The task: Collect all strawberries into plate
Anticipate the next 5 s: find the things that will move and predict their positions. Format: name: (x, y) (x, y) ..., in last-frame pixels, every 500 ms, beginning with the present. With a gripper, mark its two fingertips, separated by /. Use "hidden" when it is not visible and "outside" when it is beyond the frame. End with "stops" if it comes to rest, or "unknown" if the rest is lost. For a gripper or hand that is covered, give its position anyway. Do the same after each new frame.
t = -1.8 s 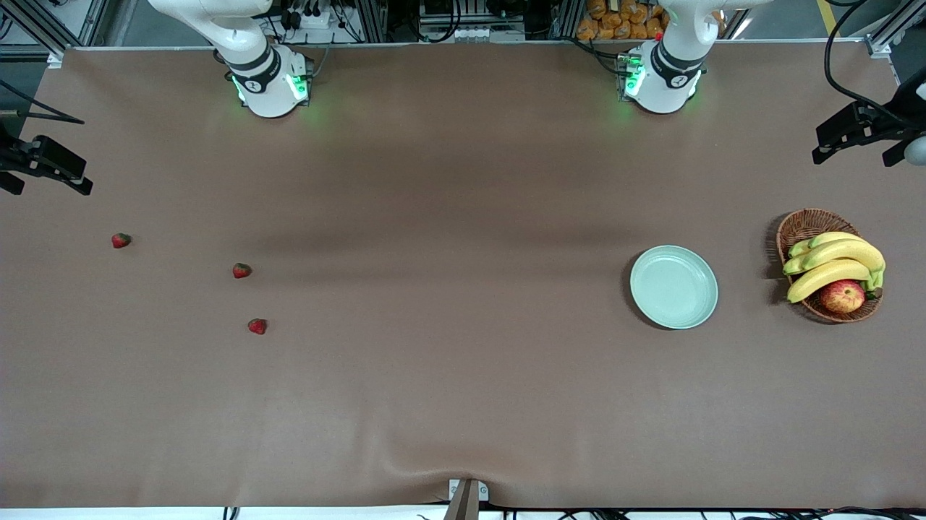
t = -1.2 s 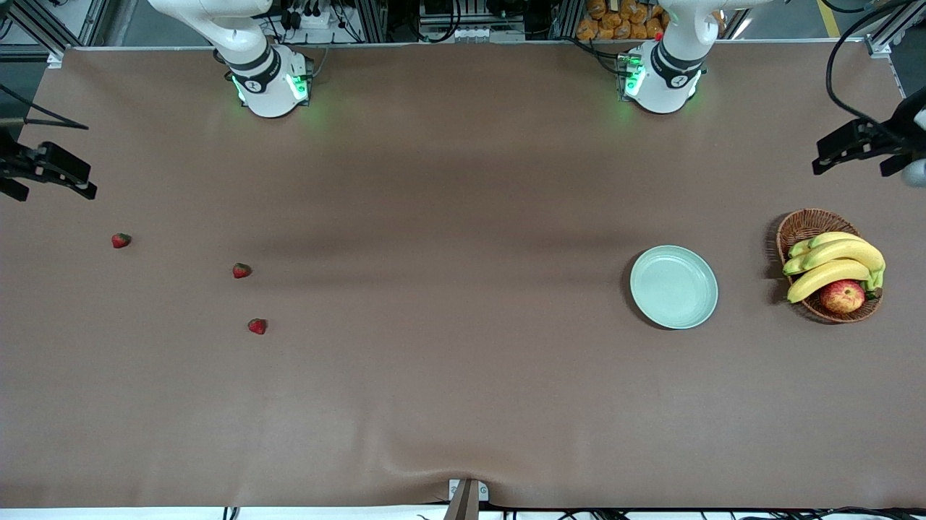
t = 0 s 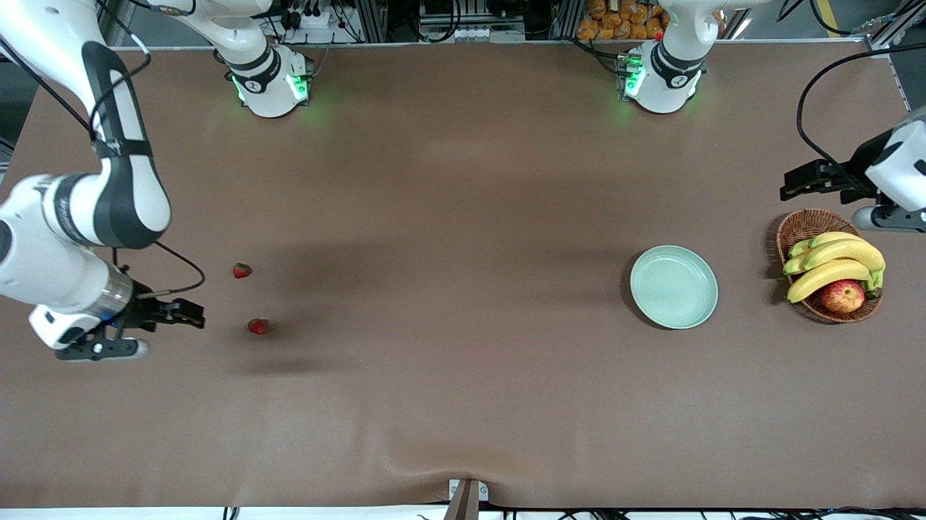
robot's left gripper: (782, 197)/(838, 199) (744, 205)/(800, 212) (717, 221)/(771, 223) (701, 228)/(754, 229) (699, 228)/(752, 229) (698, 229)/(751, 230) (697, 231)/(749, 231) (696, 233)/(748, 233) stops
robot's right gripper: (157, 327)/(202, 324) (204, 327)/(243, 324) (225, 329)/(256, 327) (242, 331)/(265, 330) (247, 329)/(268, 328) (253, 326)/(264, 325) (271, 319)/(282, 319) (370, 292)/(382, 295) (472, 243)/(484, 247) (488, 244)/(499, 248) (476, 245)/(505, 258)

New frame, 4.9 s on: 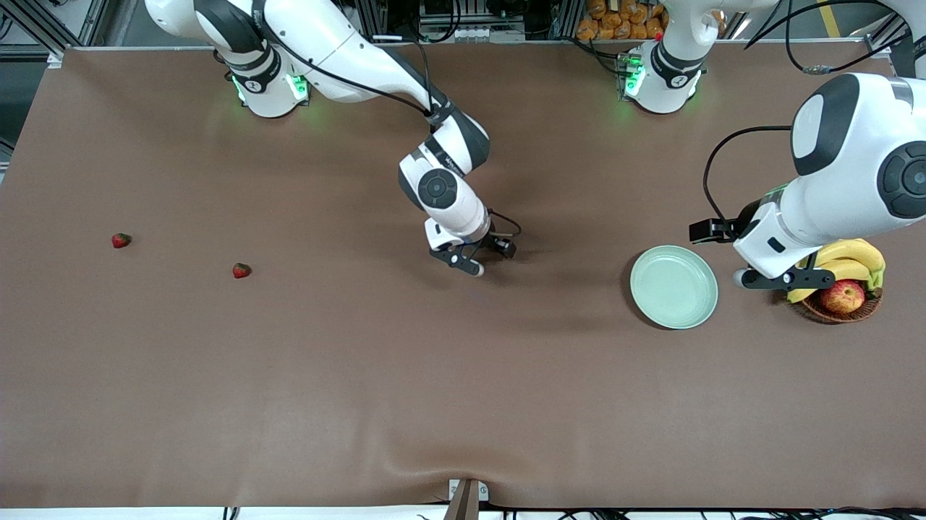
robot's left gripper: (695, 240)/(746, 239) (646, 229)/(697, 230) (541, 219)/(587, 215) (482, 233)/(522, 227) (468, 249)/(505, 242) (470, 244)/(502, 239) (479, 241)/(504, 237) (487, 241)/(499, 238) (511, 238)/(524, 234) (592, 246)/(605, 241) (656, 269)/(669, 264)
robot's right gripper: (482, 243)/(507, 253) (422, 263)/(457, 280) (285, 299)/(324, 314) (199, 294)/(239, 299) (207, 282)/(242, 286) (221, 271)/(248, 273) (230, 268)/(250, 269) (233, 269)/(245, 270) (230, 272)/(242, 274) (297, 269)/(308, 273) (396, 258)/(407, 265)

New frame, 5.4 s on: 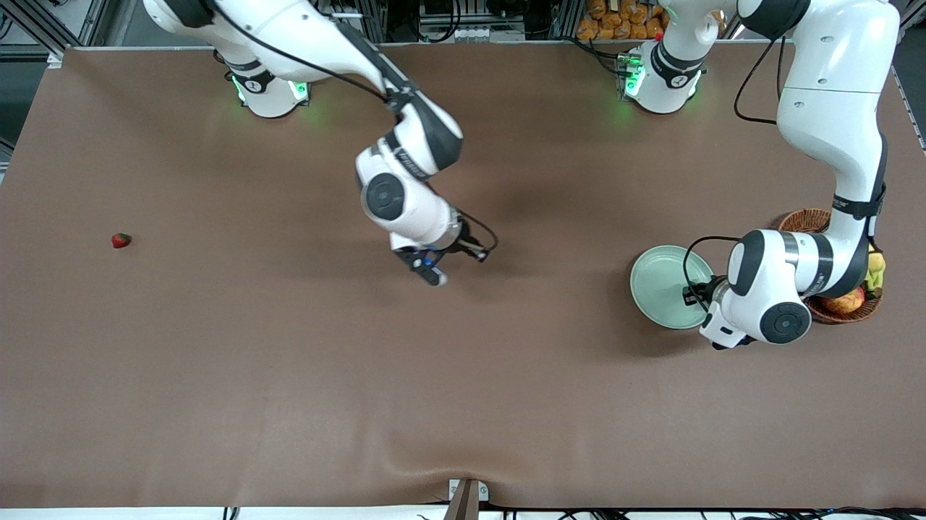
robot's left gripper: (692, 285)/(710, 280) (684, 292)/(723, 281) (665, 280)/(706, 268) (599, 269)/(635, 249) (535, 275)/(561, 244) (492, 280)/(509, 246) (480, 280)/(494, 246) (481, 273)/(496, 242) (484, 270)/(497, 246) (489, 268)/(495, 257) (541, 266)/(549, 255)
robot's right gripper: (472, 245)/(482, 252) (496, 243)/(505, 250) (486, 245)/(509, 262) (409, 262)/(440, 285) (271, 271)/(309, 285) (174, 251)/(213, 254) (111, 230)/(148, 227) (104, 226)/(139, 221) (104, 241)/(136, 233) (112, 242)/(134, 236) (113, 240)/(125, 236)

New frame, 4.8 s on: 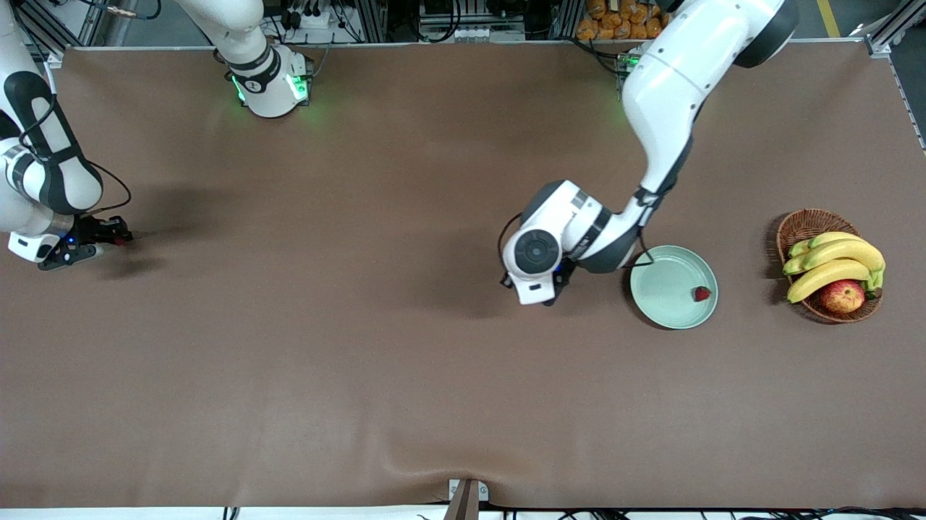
red strawberry: hidden hidden (641, 273) (664, 276) (662, 275) (648, 269) hidden hidden hidden (648, 269) (648, 269)
red strawberry: (122, 240) hidden hidden hidden hidden hidden hidden hidden (492, 257) (492, 257) hidden
robot's left gripper: (514, 266)/(521, 256) (585, 270)/(595, 260) (637, 277)/(648, 269) (673, 282)/(686, 275) (664, 288)/(696, 273) (628, 279)/(665, 259) (601, 272)/(634, 247) (593, 273)/(625, 247) (551, 273)/(577, 244) (503, 274)/(521, 241) (490, 272)/(504, 242)
robot's right gripper: (116, 239)/(128, 236) (102, 241)/(114, 237) (164, 275)/(176, 273) (260, 284)/(273, 287) (365, 272)/(377, 279) (459, 252)/(469, 260) (487, 250)/(497, 259) (477, 257)/(503, 281) (416, 284)/(445, 311) (307, 278)/(343, 302) (161, 260)/(202, 277)

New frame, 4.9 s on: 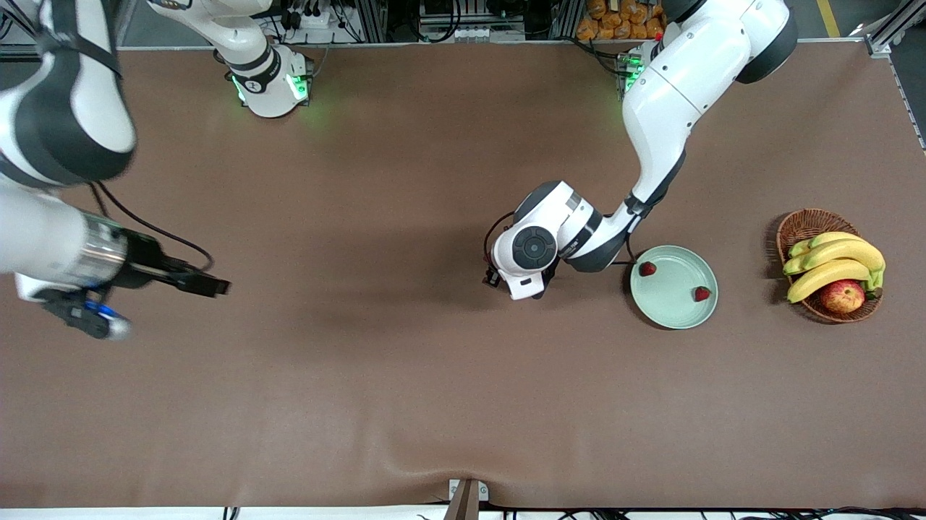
red strawberry: hidden hidden hidden (538, 267) (612, 270) (675, 278) (676, 286) stops
robot's left gripper: (490, 273)/(504, 242) (487, 268)/(500, 243) (493, 264)/(498, 253) (530, 276)/(536, 265) (607, 276)/(617, 266) (674, 286)/(685, 278) (677, 291)/(697, 280) (683, 294)/(722, 273) (711, 264)/(759, 241) (734, 228)/(789, 215) (757, 205)/(816, 200)
robot's right gripper: (187, 268)/(227, 287) (89, 204)/(136, 215) (82, 181)/(131, 191) (57, 190)/(110, 197) (46, 191)/(107, 194) (49, 192)/(110, 194) (49, 192)/(110, 194) (66, 194)/(127, 193) stops

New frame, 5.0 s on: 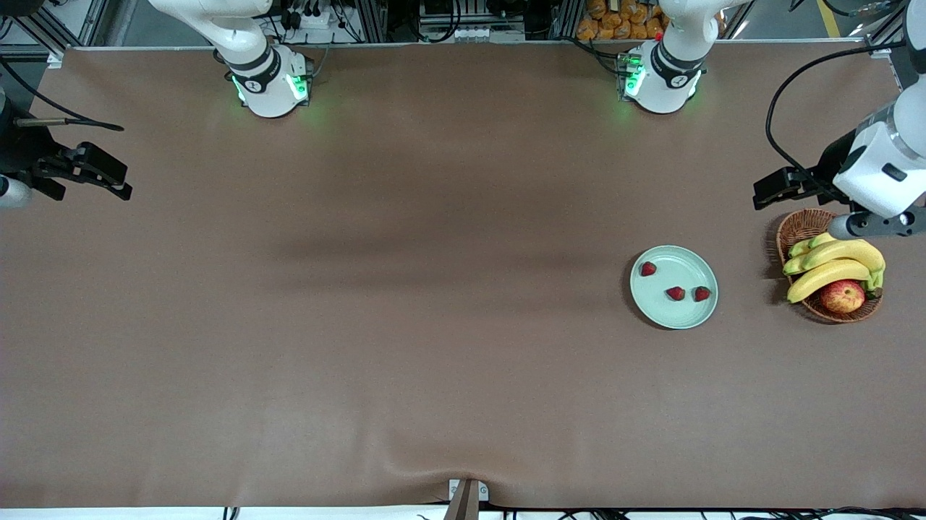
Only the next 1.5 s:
robot's left gripper: (757, 206)/(816, 200) (791, 189)/(848, 181) (794, 171)/(852, 169) (794, 149)/(855, 150)

